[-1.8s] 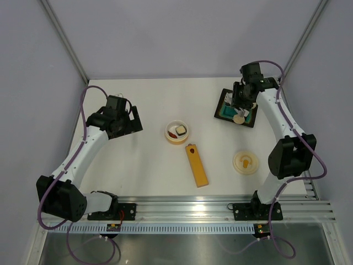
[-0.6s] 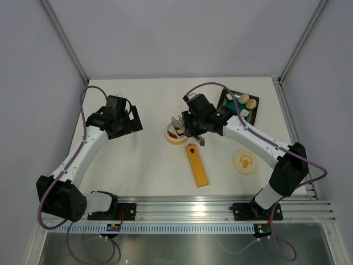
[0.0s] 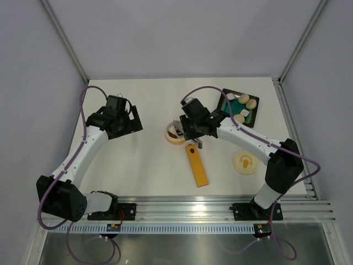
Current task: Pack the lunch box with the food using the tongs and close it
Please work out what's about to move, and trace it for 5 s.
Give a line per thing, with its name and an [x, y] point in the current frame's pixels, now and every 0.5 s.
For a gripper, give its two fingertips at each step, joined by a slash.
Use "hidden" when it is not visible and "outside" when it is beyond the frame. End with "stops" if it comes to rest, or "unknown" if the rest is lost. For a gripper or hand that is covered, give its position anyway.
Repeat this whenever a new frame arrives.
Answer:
metal tongs: [188, 134] [187, 133] [193, 124] [205, 118] [210, 114] [202, 110] [199, 111] [199, 114] stops
robot's right gripper: [186, 136]/[193, 134] [183, 135]/[193, 132] [189, 128]/[200, 125] [205, 117]/[216, 116] [205, 119]/[216, 118] [196, 115]/[206, 113] [194, 114]/[205, 111] [199, 105]/[216, 102] [228, 141]/[242, 147] [231, 153]/[245, 162] [215, 154]/[228, 163]

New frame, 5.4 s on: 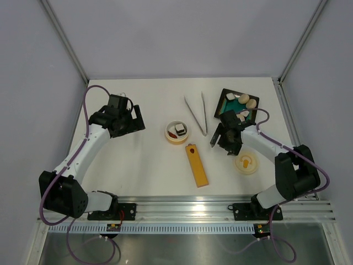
round cream lid with orange tab: [245, 162] [242, 162] [229, 158] [229, 158] [229, 158] [227, 156] [221, 134] [189, 123] [179, 127] [178, 130] [177, 130]
robot's left gripper: [124, 133]/[143, 127] [124, 133]/[143, 127] [125, 133]/[144, 127] [126, 132]/[144, 127] [126, 133]/[145, 127] [126, 133]/[145, 127] [125, 133]/[143, 128] [115, 133]/[135, 127] stops
robot's right gripper: [214, 146]/[228, 153] [222, 152]/[237, 160] [210, 143]/[224, 149] [223, 152]/[237, 158] [222, 155]/[236, 161] [223, 155]/[233, 158] [218, 134]/[228, 137] [185, 123]/[195, 123] [175, 127]/[185, 126] [174, 130]/[184, 129] [173, 130]/[183, 129]

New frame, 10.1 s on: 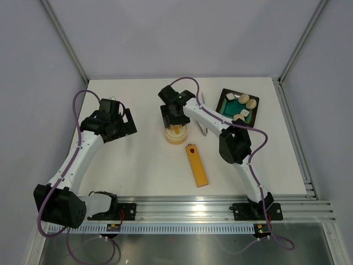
robot's left gripper: [114, 137]/[134, 131] [114, 137]/[134, 131] [114, 137]/[134, 131] [115, 137]/[134, 131] [122, 139]/[140, 132] [131, 138]/[148, 130] [139, 138]/[154, 129] [143, 139]/[157, 129] [151, 139]/[162, 127] [153, 132]/[162, 121] [153, 134]/[163, 122]
robot's right gripper: [169, 128]/[182, 125] [170, 129]/[182, 126] [170, 129]/[182, 127] [171, 128]/[182, 127] [170, 126]/[181, 126] [170, 125]/[181, 126] [171, 123]/[181, 124] [169, 121]/[179, 121] stops

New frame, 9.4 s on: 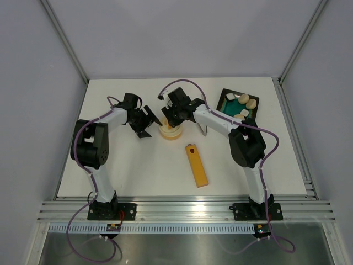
robot's left gripper: [151, 135]/[161, 125] [151, 135]/[161, 125] [150, 136]/[161, 124] [149, 136]/[161, 125] [149, 135]/[161, 123] [150, 136]/[161, 126] [150, 136]/[159, 128] [154, 135]/[160, 131] [156, 135]/[161, 131] [159, 133]/[161, 131] [158, 132]/[161, 131]
robot's right gripper: [170, 124]/[174, 121] [169, 122]/[172, 119] [171, 120]/[172, 119] [173, 122]/[174, 121] [173, 122]/[174, 122] [173, 122]/[174, 122] [174, 122]/[174, 122] [174, 122]/[174, 122] [174, 122]/[174, 122] [173, 123]/[175, 122] [175, 119]/[180, 117]

